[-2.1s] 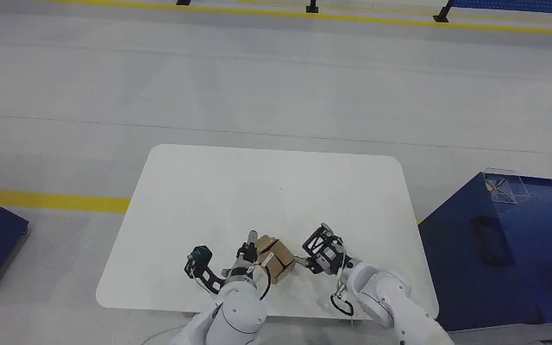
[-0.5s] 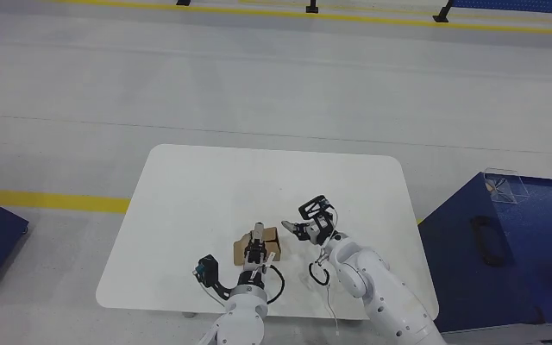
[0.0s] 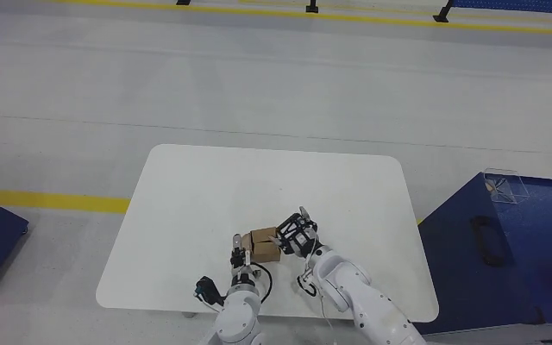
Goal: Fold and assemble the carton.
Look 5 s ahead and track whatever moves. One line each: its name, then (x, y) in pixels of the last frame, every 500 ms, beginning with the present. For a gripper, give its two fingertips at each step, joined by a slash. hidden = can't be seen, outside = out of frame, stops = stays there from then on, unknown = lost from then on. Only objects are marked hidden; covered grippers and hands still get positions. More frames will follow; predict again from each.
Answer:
small brown cardboard carton: (261, 245) (261, 245) (260, 242) (269, 241) (274, 241) (280, 242) (282, 244) (283, 244) stops
robot's left gripper: (251, 270)/(236, 234) (243, 263)/(227, 230) (226, 248)/(206, 225) (244, 241)/(231, 219) (244, 236)/(232, 215) (254, 243)/(255, 213) (254, 251)/(255, 220) (259, 253)/(274, 231) (265, 248)/(275, 234) (268, 250)/(278, 237) (271, 250)/(280, 238)
robot's right gripper: (267, 239)/(303, 209) (264, 246)/(298, 214) (264, 246)/(298, 214) (274, 240)/(309, 210) (302, 228)/(339, 204) (288, 230)/(323, 206) (293, 226)/(329, 203) (294, 220)/(333, 198) (293, 222)/(332, 200) (295, 220)/(333, 199) (290, 225)/(327, 203)

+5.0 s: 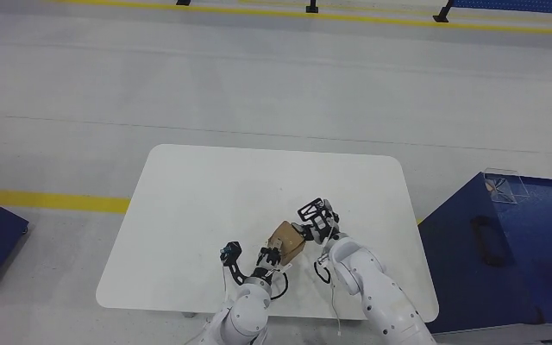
robot's left gripper: (271, 250)/(280, 238) (271, 251)/(281, 239) (273, 251)/(282, 239) (274, 252)/(283, 240) (274, 252)/(284, 240) (274, 252)/(284, 240) (275, 252)/(285, 240) (273, 252)/(287, 235) (246, 233)/(281, 225) (263, 236)/(305, 265) (264, 237)/(302, 267)

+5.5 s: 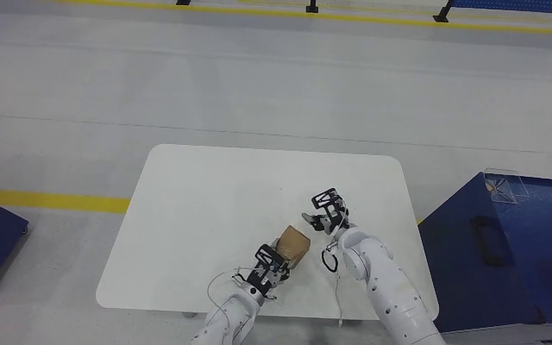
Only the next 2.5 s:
small brown cardboard carton: (292, 247) (289, 249) (285, 251) stops
robot's left gripper: (279, 240)/(297, 254) (275, 249)/(292, 248) (246, 260)/(282, 251) (265, 233)/(299, 245) (287, 249)/(287, 249) (286, 245)/(286, 245)
robot's right gripper: (300, 216)/(338, 199) (313, 204)/(352, 194) (309, 210)/(347, 198) stops

